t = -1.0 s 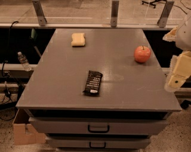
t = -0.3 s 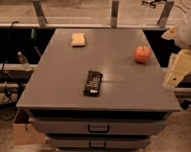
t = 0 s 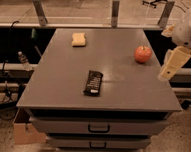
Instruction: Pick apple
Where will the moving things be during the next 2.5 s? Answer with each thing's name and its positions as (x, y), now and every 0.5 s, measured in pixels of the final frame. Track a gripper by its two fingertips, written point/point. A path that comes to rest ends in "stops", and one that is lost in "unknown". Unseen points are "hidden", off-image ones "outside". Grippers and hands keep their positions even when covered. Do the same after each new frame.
robot gripper: (162, 79)/(162, 34) (152, 68)/(160, 32) (145, 64)/(156, 35) (140, 63)/(150, 40) (138, 64)/(144, 48) (137, 61)/(141, 49)

